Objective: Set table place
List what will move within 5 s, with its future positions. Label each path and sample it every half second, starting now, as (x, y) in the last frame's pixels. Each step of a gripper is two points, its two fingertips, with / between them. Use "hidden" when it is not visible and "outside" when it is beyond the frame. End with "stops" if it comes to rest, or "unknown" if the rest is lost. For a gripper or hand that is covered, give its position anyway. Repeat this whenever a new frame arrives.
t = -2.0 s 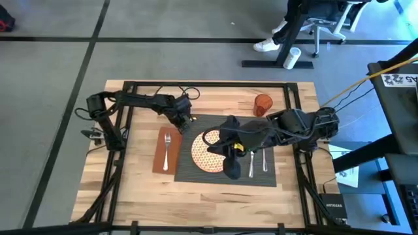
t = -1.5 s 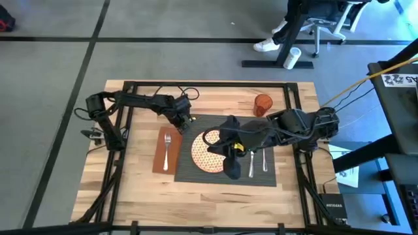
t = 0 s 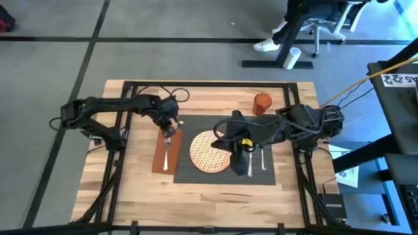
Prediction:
left gripper: (173, 133)/(175, 131) (167, 138)/(169, 136) (165, 137)/(167, 136) (163, 136)/(165, 135) (161, 136)/(163, 134) (159, 141)/(161, 140) (158, 145)/(159, 144) stops

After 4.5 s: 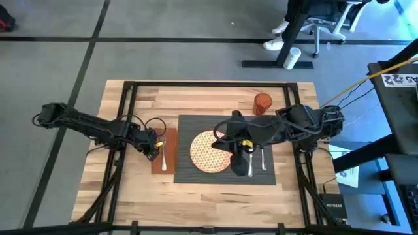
left gripper: (156, 146)/(157, 144) (157, 145)/(159, 144) (159, 145)/(160, 144) (160, 144)/(162, 143) (163, 141)/(164, 140) (159, 134)/(159, 133) (154, 126)/(154, 124) (152, 123)/(152, 121) (151, 122)/(151, 120) (143, 118)/(143, 116) (146, 119)/(146, 117)
right gripper: (212, 146)/(212, 144) (213, 145)/(213, 143) (213, 144)/(213, 142) (216, 143)/(216, 141) (224, 139)/(224, 137) (237, 133)/(237, 131) (246, 132)/(246, 130) (250, 136)/(250, 134) (252, 141)/(252, 139) (257, 140)/(257, 139) (258, 141)/(258, 139)

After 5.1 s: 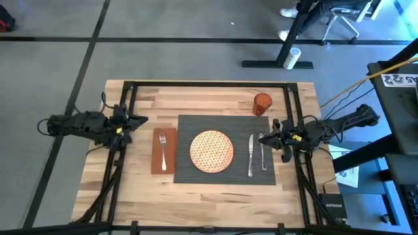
left gripper: (148, 119)/(148, 117) (154, 122)/(154, 120) (159, 129)/(159, 128) (159, 142)/(158, 136) (158, 149)/(147, 125) (158, 147)/(147, 123) stops

